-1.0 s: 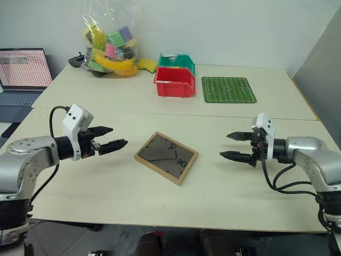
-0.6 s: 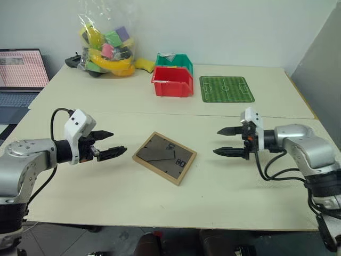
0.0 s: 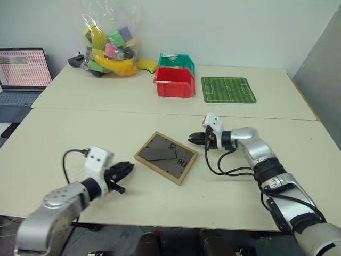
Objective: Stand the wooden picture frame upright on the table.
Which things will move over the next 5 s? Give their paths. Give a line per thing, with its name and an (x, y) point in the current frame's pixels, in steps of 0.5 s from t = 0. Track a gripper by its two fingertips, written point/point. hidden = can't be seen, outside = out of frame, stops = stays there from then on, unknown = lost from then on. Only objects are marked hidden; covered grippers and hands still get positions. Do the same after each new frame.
wooden picture frame: (166, 158) (169, 155) (177, 157) (175, 156) (173, 156) (171, 152) (180, 121) (178, 116) (182, 121) (175, 124) (179, 130)
left gripper: (134, 165)/(129, 162) (153, 156)/(151, 153) (154, 152)/(152, 151) (157, 152)/(154, 153) (167, 162)/(163, 164) (174, 168)/(170, 170) (181, 141)/(177, 144) (178, 138)/(175, 141) (181, 142)/(176, 145) (172, 142)/(168, 145) (178, 145)/(172, 149)
right gripper: (188, 140)/(189, 136) (189, 158)/(189, 157) (202, 145)/(203, 144) (200, 147)/(202, 146) (198, 150)/(199, 149) (200, 149)/(201, 148) (191, 113)/(196, 107) (166, 111)/(182, 99) (180, 139)/(193, 124) (220, 105)/(214, 129) (206, 110)/(204, 123)

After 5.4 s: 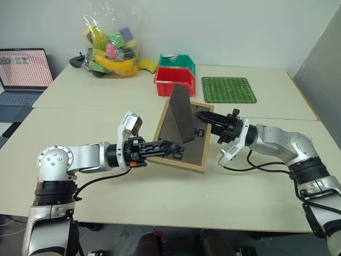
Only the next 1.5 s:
wooden picture frame: (183, 134) (180, 127) (178, 120) (183, 121)
left gripper: (182, 148)/(176, 152) (149, 138)/(145, 141) (142, 143)/(122, 133) (152, 145)/(134, 131)
right gripper: (195, 115)/(196, 118) (186, 123)/(186, 130) (182, 137)/(186, 131) (190, 148)/(197, 137)

